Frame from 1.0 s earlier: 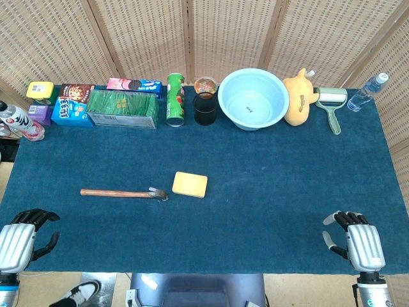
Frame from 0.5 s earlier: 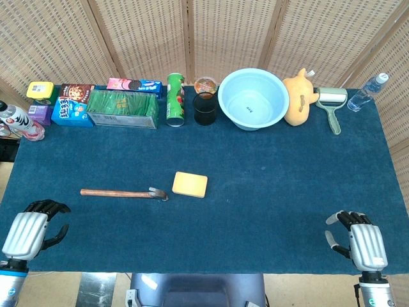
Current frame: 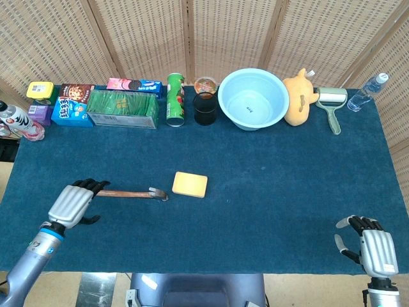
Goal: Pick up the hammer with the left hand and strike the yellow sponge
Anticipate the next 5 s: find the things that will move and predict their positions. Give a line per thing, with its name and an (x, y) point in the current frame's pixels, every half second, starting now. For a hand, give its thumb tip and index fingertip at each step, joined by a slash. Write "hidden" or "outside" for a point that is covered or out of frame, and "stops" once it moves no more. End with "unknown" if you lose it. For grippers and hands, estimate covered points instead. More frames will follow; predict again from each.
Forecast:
wooden-handled claw hammer: (125, 194) (125, 194) (125, 194) (126, 193) (123, 184) (117, 178) (128, 174) (140, 176) (138, 175) (141, 180) (133, 184)
left robot hand: (100, 217)/(109, 184) (125, 206)/(135, 177) (139, 201)/(146, 181) (142, 200)/(150, 188) (143, 194)/(150, 185) (138, 187)/(143, 179) (149, 182)/(153, 175) (160, 183)/(163, 176) (159, 182)/(162, 174) (162, 185)/(165, 177) (154, 184)/(158, 175)
right robot hand: (336, 235)/(337, 226) (342, 236)/(342, 227) (346, 237)/(348, 228) (350, 240)/(351, 232) (351, 242)/(353, 233) (349, 242)/(351, 233) (353, 243)/(355, 234) (357, 244)/(360, 236) stops

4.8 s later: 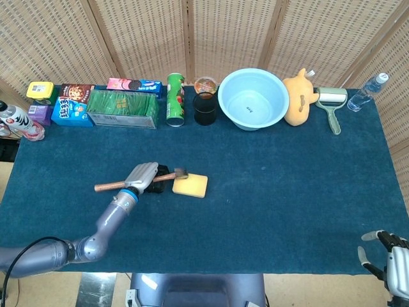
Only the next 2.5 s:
wooden-handled claw hammer: (142, 180) (119, 189) (114, 187) (121, 188) (126, 188) (125, 184)
left robot hand: (163, 184)/(167, 175) (141, 184)/(144, 175) (137, 183)/(140, 175) (128, 195)/(131, 168) (108, 211)/(109, 170) (57, 235)/(51, 201)
right robot hand: (360, 247)/(362, 238) (353, 246)/(355, 237) (353, 248)/(355, 239) (350, 244)/(351, 235) (343, 240)/(344, 231) (325, 234)/(325, 224)

